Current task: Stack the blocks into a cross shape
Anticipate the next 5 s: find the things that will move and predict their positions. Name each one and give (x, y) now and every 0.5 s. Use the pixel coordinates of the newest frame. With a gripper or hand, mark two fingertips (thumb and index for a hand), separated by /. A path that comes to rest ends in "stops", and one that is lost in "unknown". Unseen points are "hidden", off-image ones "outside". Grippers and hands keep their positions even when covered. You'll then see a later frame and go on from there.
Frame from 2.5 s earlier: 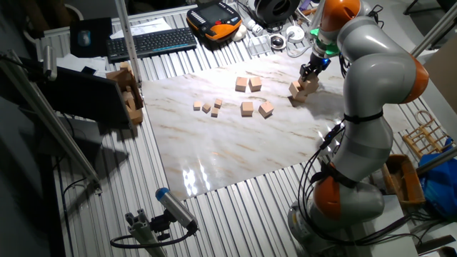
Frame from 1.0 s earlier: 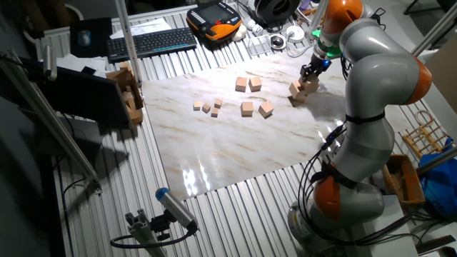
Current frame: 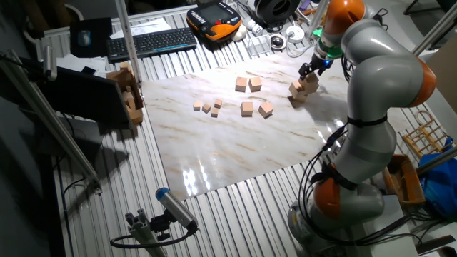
human hand: outside outside outside outside (165, 2)/(166, 6) (159, 4)/(159, 8) (165, 12)/(164, 20) (181, 24)/(180, 34) stops
gripper: (300, 80)/(316, 75) (300, 76)/(313, 73) (294, 80)/(301, 78) (289, 85)/(290, 84) (283, 91)/(283, 91) (283, 93)/(283, 93) stops

